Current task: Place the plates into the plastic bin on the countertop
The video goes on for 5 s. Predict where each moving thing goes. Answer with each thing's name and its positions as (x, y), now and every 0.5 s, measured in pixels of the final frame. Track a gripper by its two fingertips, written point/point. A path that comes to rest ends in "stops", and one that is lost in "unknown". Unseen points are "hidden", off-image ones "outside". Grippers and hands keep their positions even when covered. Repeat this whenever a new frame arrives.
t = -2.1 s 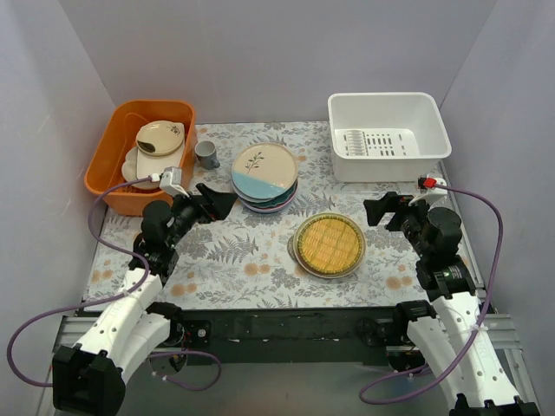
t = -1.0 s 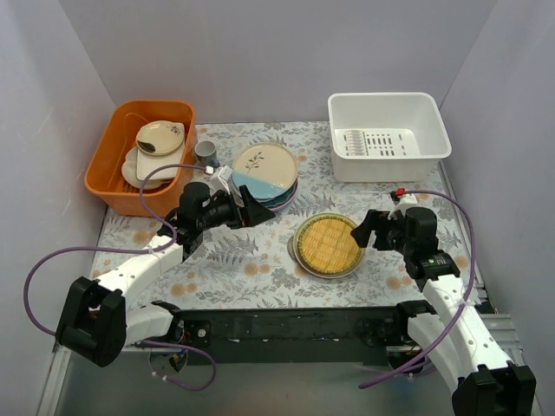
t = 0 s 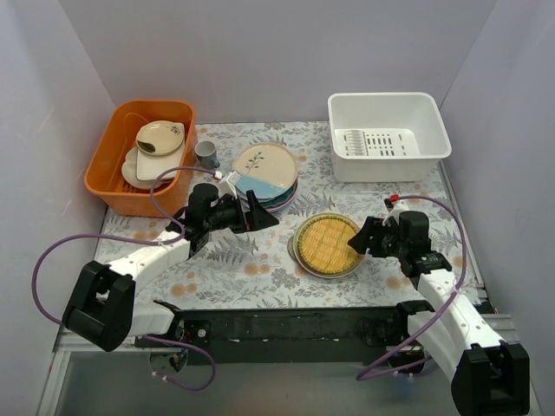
yellow woven bamboo plate: (330, 245) (330, 245) (330, 245) (329, 245) (329, 244) (332, 242) (334, 240) (333, 235) (329, 233) (329, 226) (330, 207)
robot's left gripper: (260, 223)/(278, 221) (261, 224)/(279, 220) (263, 224)/(280, 221) (263, 226)/(280, 222) (264, 228)/(281, 224) (265, 229)/(282, 225) (266, 229)/(283, 225) (273, 229)/(289, 226) (281, 235)/(296, 232) (279, 232)/(295, 230) (277, 229)/(293, 227)
robot's right gripper: (349, 241)/(364, 242) (352, 245)/(357, 246) (352, 243)/(355, 244) (353, 242)/(355, 242) (354, 239)/(355, 239) (356, 236)/(357, 236) (357, 231)/(358, 231) (356, 225)/(357, 225) (353, 223)/(354, 223) (352, 221)/(353, 221) (354, 196)/(355, 196)

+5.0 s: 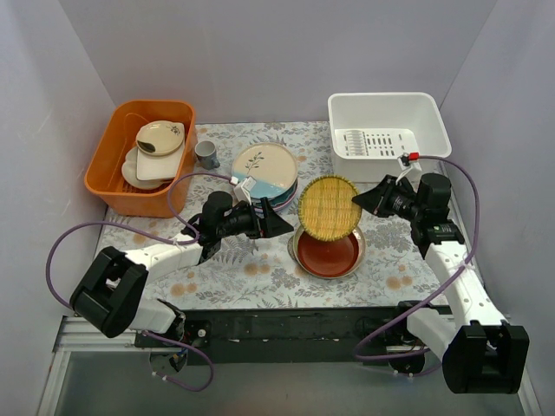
yellow woven bamboo plate: (330, 208) (334, 188) (343, 165) (349, 152) (352, 141) (359, 132) (366, 129) (374, 118) (374, 114) (374, 118) (369, 126)
robot's left gripper: (277, 229)/(293, 227) (276, 231)/(292, 230) (274, 236)/(290, 234) (274, 236)/(291, 234) (275, 235)/(292, 235) (277, 235)/(292, 235) (277, 238)/(293, 237) (278, 242)/(294, 240) stops
robot's right gripper: (354, 197)/(354, 197) (357, 179)/(357, 180) (369, 154)/(370, 154) (374, 147)/(375, 147) (380, 133)/(380, 133) (387, 128)/(388, 129) (391, 133)/(391, 133) (400, 119)/(400, 119) (400, 113)/(401, 114) (398, 119)/(398, 119) (392, 124)/(392, 125)

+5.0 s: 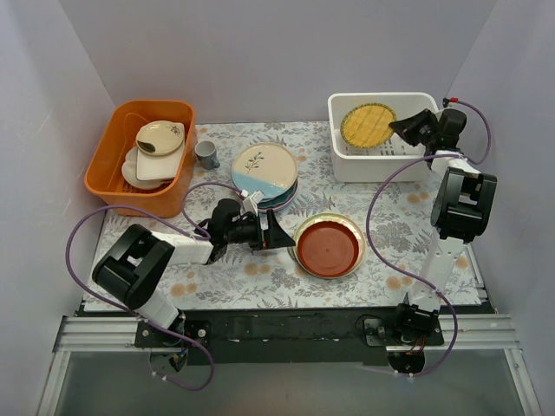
yellow woven bamboo plate: (369, 126) (368, 132) (366, 138) (362, 142) stops
robot's left gripper: (280, 245)/(295, 243) (282, 247)/(297, 245) (282, 247)/(297, 245) (282, 246)/(297, 244) (284, 247)/(299, 245) (285, 246)/(301, 245) (288, 249)/(304, 249) (287, 249)/(304, 250) (289, 250)/(306, 251) (291, 254)/(309, 254) (294, 253)/(312, 254)
robot's right gripper: (392, 124)/(392, 125) (390, 130)/(391, 130) (389, 135)/(390, 137) (394, 121)/(407, 136) (403, 101)/(418, 115) (398, 111)/(410, 124) (388, 133)/(402, 142) (370, 179)/(384, 186) (360, 199)/(375, 204) (355, 213)/(370, 217) (354, 229)/(364, 232)

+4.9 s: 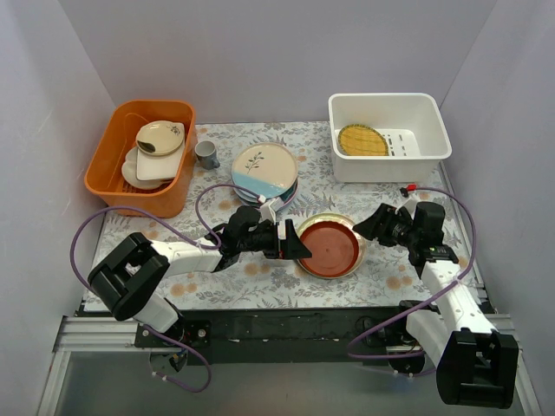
red scalloped plate: (328, 249) (328, 249) (328, 249) (327, 248) (328, 247) (330, 247) (330, 247) (330, 247) (330, 240) (331, 228) (332, 191)
robot's left gripper: (294, 253)/(312, 254) (294, 253)/(312, 254) (294, 253)/(311, 254) (293, 254)/(311, 254) (293, 253)/(311, 254) (294, 252)/(311, 253) (294, 253)/(312, 254) (293, 251)/(311, 253) (291, 244)/(309, 246) (281, 236)/(300, 238) (278, 237)/(298, 239)
robot's right gripper: (354, 227)/(365, 230) (355, 234)/(363, 236) (351, 242)/(357, 244) (348, 243)/(353, 245) (352, 245)/(352, 245) (353, 246)/(353, 246) (353, 246)/(353, 246) (354, 245)/(354, 245) (354, 239)/(354, 239) (356, 226)/(356, 226) (358, 188)/(358, 188)

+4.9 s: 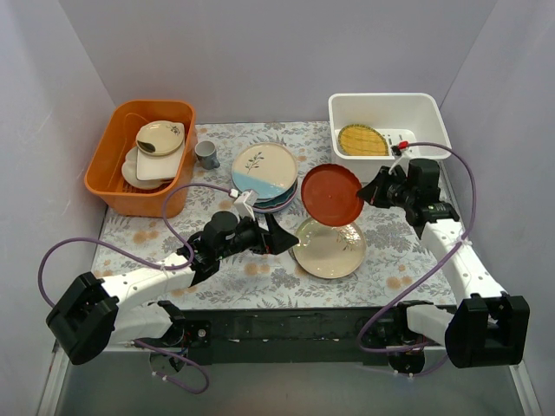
red scalloped plate: (332, 195) (334, 173) (343, 152) (360, 133) (366, 121) (371, 117) (370, 119) (364, 132) (367, 143) (369, 149) (369, 149)
robot's right gripper: (358, 192)/(358, 192) (358, 174)/(358, 174) (370, 146)/(370, 146) (387, 140)/(387, 140) (392, 128)/(392, 128) (398, 124)/(398, 124) (396, 127)/(396, 127) (389, 140)/(389, 140) (385, 139)/(399, 145) (389, 122)/(408, 130) (376, 125)/(394, 130)

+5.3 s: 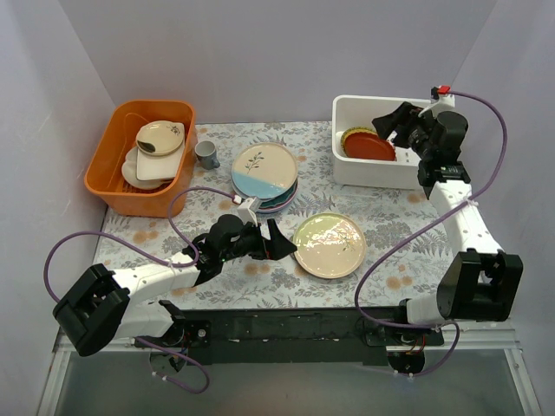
robot's right gripper: (375, 120)/(393, 125) (367, 160)/(383, 164) (357, 210)/(373, 213) (356, 235)/(371, 238) (355, 243)/(369, 247) (353, 257)/(363, 261) (349, 261)/(351, 262) (350, 258)/(350, 258) (351, 257)/(351, 257) (353, 253)/(353, 253) (353, 249)/(353, 249)

